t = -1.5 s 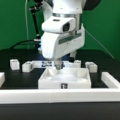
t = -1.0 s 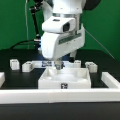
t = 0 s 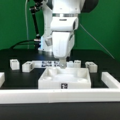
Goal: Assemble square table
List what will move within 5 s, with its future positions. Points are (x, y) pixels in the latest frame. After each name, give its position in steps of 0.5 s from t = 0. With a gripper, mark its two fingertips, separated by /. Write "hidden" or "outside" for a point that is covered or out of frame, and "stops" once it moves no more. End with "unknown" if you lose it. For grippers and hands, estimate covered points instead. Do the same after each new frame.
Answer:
white square tabletop: (65, 79) (65, 79) (65, 79) (65, 79) (66, 79) (66, 79) (72, 79) (83, 80) (84, 81) stops
gripper: (64, 68)/(67, 62) (67, 69)/(68, 64) (67, 70)/(67, 66) (64, 77)/(65, 71) (64, 75)/(64, 73) (64, 74)/(64, 73) (66, 74)/(66, 73) (75, 74)/(75, 74) (76, 76)/(76, 76) (76, 77)/(76, 76) (76, 76)/(75, 70)

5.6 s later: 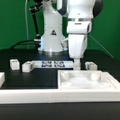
white table leg: (92, 67) (92, 67) (92, 67) (92, 67) (92, 67) (92, 67) (92, 67) (92, 67) (92, 67) (92, 66) (91, 63)
gripper: (78, 67)/(80, 63) (77, 68)/(81, 63) (81, 67)/(92, 64) (81, 67)/(96, 64) (84, 66)/(99, 64) (84, 65)/(100, 63) (85, 64)/(100, 62) (86, 66)/(101, 64) (85, 69)/(100, 68) (88, 69)/(97, 69) (89, 69)/(96, 68)

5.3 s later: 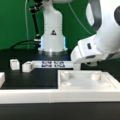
white table leg: (91, 62) (90, 59) (91, 57) (93, 57) (93, 61) (96, 61) (102, 60) (106, 61) (106, 66) (108, 68) (108, 69)
gripper: (89, 64)/(96, 63) (90, 61)/(97, 59) (91, 54)/(99, 52) (91, 56)/(98, 55) (90, 56)/(98, 56) (94, 56)/(102, 55) (95, 57)/(104, 56) (102, 55)/(111, 54) (102, 58)/(111, 57) (105, 61)/(114, 60) (105, 62)/(114, 61)

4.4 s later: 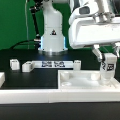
white square tabletop: (85, 82) (85, 82) (84, 82) (82, 81) (83, 81) stops
white table leg: (108, 68) (108, 69) (108, 70) (105, 71) (106, 72) (107, 72) stops
gripper: (104, 60)/(113, 59) (106, 62)/(115, 61) (104, 61)/(113, 61) (101, 65)/(110, 64) (103, 66)/(112, 65) (98, 67)/(116, 65) (99, 61)/(118, 59) (100, 60)/(119, 58) (98, 64)/(117, 61) (99, 64)/(118, 59) (99, 65)/(118, 60)

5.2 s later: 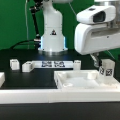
gripper: (100, 65)/(119, 61) (101, 67)/(114, 64) (103, 67)/(112, 65) (102, 66)/(112, 65) (102, 66)/(112, 67) (103, 65)/(111, 67) (101, 64)/(114, 68) (99, 65)/outside (98, 67)/outside (99, 69)/(119, 65) (101, 69)/(116, 65)

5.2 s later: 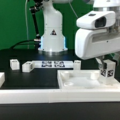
gripper: (104, 69)/(114, 66) (105, 68)/(113, 66) (103, 68)/(113, 67) (102, 68)/(112, 69) (103, 67)/(111, 69) (105, 67)/(111, 70) (102, 66)/(116, 71) (101, 67)/outside (100, 69)/outside (100, 70)/outside (104, 70)/(116, 68)

